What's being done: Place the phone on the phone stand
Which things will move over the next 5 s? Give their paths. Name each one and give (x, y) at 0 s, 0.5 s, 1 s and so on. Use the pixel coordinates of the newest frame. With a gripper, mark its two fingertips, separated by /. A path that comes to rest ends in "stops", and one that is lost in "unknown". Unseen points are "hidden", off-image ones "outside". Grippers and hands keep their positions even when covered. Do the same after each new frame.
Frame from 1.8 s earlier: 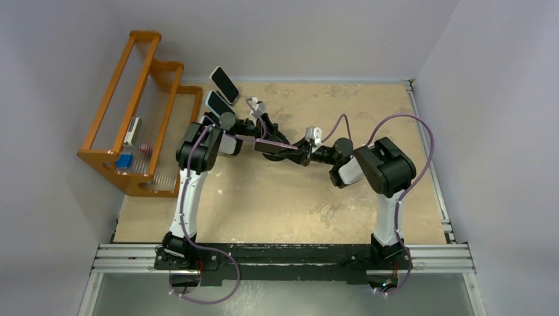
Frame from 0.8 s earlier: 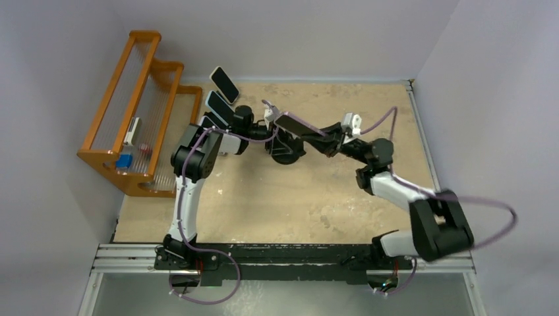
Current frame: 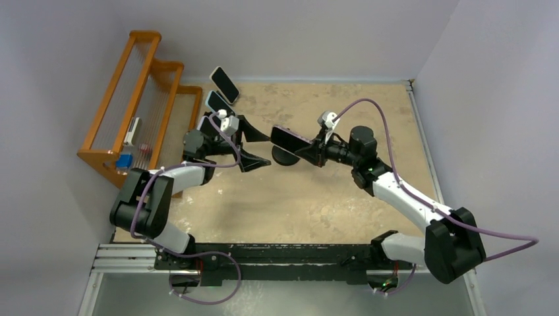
purple-cased black phone: (292, 141) (290, 145) (285, 147) (267, 148) (265, 144) (268, 146) (283, 143) (294, 143) (303, 144) (305, 149) (303, 157)
robot's left gripper: (271, 139)/(271, 161) (272, 146)/(268, 166) (259, 134)/(258, 155) (268, 143)/(263, 159) (265, 152)/(264, 154) (264, 152)/(264, 154) (268, 144)/(263, 157) (276, 126)/(284, 141) (280, 132)/(291, 145) (293, 131)/(298, 141) (298, 142)/(297, 146)
robot's right gripper: (295, 151)/(296, 149) (293, 157)/(294, 155) (290, 157)/(291, 155) (273, 158)/(273, 156) (269, 156)/(272, 150) (273, 156)/(275, 152) (275, 154)/(276, 151) (312, 149)/(312, 146) (313, 151)/(314, 148) (315, 149)/(315, 146) (310, 160)/(310, 157)

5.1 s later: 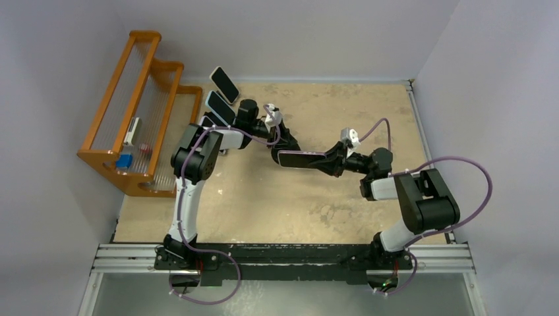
purple-cased black phone: (302, 160) (299, 159) (294, 155) (290, 158) (288, 162) (300, 144) (314, 122) (312, 119) (279, 150) (273, 154) (274, 143)
robot's left gripper: (297, 144)/(296, 147) (296, 148)/(295, 152) (296, 148)/(295, 151) (295, 147)/(294, 150) (292, 150)/(291, 153) (292, 149)/(291, 152) (282, 153)/(280, 164) (266, 135)/(266, 154) (270, 134)/(265, 152) (277, 140)/(270, 157) (276, 151)/(275, 152)
robot's right gripper: (309, 162)/(309, 160) (306, 157)/(306, 155) (301, 156)/(302, 153) (297, 158)/(298, 156) (292, 166)/(293, 163) (295, 167)/(296, 164) (307, 127)/(308, 124) (307, 136)/(309, 135) (283, 170)/(284, 168) (277, 175)/(278, 173) (279, 173)/(284, 166)

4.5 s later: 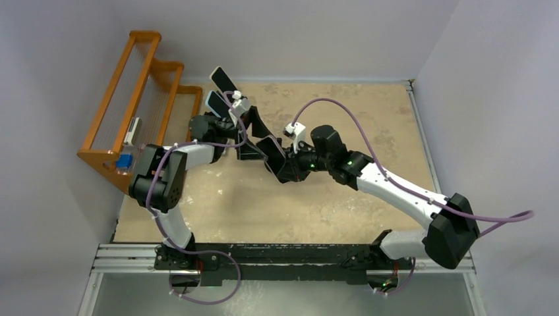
purple-cased black phone: (273, 155) (273, 143) (274, 132) (275, 123) (275, 124) (275, 125) (274, 125) (274, 125) (284, 138) (297, 156) (297, 157)
robot's left gripper: (276, 139)/(268, 157) (277, 151)/(276, 153) (273, 127)/(272, 129) (267, 112)/(267, 115) (266, 114)/(266, 116) (267, 115)/(267, 117) (268, 116)/(267, 119) (269, 112)/(266, 127) (261, 131)/(268, 153) (266, 148)/(275, 166) (281, 133)/(286, 154)
robot's right gripper: (278, 175)/(279, 173) (279, 173)/(282, 170) (289, 173)/(302, 152) (289, 167)/(301, 143) (286, 143)/(301, 121) (270, 150)/(277, 126) (275, 141)/(278, 129) (274, 134)/(275, 132) (291, 142)/(293, 140) (301, 163)/(302, 161) (300, 163)/(301, 161)

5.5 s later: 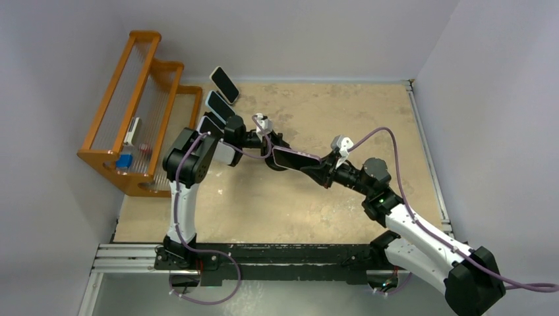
purple-cased black phone: (297, 159) (292, 158) (289, 158) (285, 162) (284, 166) (284, 171) (288, 163) (284, 156) (279, 149) (274, 153) (268, 154)
robot's left gripper: (290, 147)/(290, 150) (289, 153)/(288, 157) (288, 155)/(288, 158) (288, 157)/(287, 160) (287, 157)/(287, 160) (286, 158)/(286, 161) (286, 155)/(286, 158) (290, 155)/(290, 158) stops
robot's right gripper: (301, 167)/(302, 165) (295, 165)/(296, 163) (294, 164)/(295, 162) (290, 168)/(291, 166) (287, 169)/(288, 167) (284, 185)/(285, 183) (289, 175)/(290, 173) (286, 158)/(287, 156) (284, 163)/(285, 161) (282, 172)/(283, 170) (278, 165)/(279, 163)

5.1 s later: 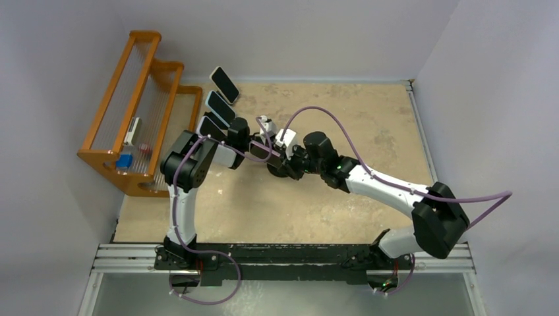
purple-cased black phone: (266, 154) (269, 158) (264, 159) (259, 159) (256, 157) (258, 158) (261, 158) (271, 156) (286, 158) stops
robot's left gripper: (292, 154)/(291, 158) (292, 155)/(292, 159) (291, 155)/(291, 159) (287, 154)/(287, 157) (282, 152)/(282, 155) (282, 151)/(283, 154) (283, 149)/(283, 152) (284, 144)/(285, 147) stops
robot's right gripper: (280, 168)/(281, 166) (285, 173)/(286, 171) (280, 174)/(281, 172) (273, 173)/(274, 171) (267, 174)/(269, 172) (270, 172)/(272, 169) (274, 164)/(289, 147) (296, 148)/(315, 143) (309, 138)/(313, 154) (303, 143)/(309, 163) (295, 144)/(302, 162)

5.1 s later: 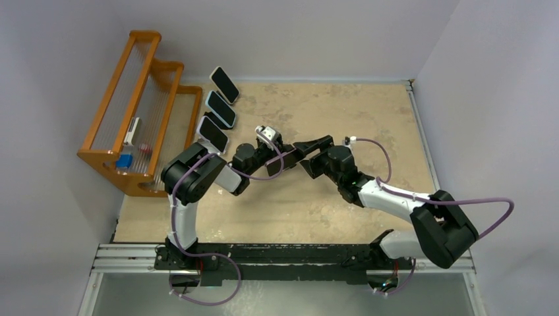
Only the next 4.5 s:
purple-cased black phone: (285, 160) (288, 159) (308, 179) (328, 201) stops
black round-base phone stand: (282, 157) (280, 156) (280, 155) (282, 154) (282, 148) (281, 142) (284, 146) stops
robot's left gripper: (284, 142)/(287, 144) (284, 142)/(287, 144) (284, 142)/(287, 145) (286, 140)/(289, 142) (291, 132)/(293, 135) (289, 129)/(290, 132) (287, 131)/(287, 144) (279, 133)/(282, 148) (276, 140)/(280, 154) (276, 142)/(280, 156)
robot's right gripper: (295, 145)/(301, 160) (298, 138)/(304, 145) (293, 137)/(300, 143) (292, 141)/(302, 147) (303, 143)/(319, 152) (320, 163)/(323, 187) (326, 184)/(328, 211) (322, 176)/(326, 202) (312, 185)/(320, 208) (316, 188)/(322, 213)

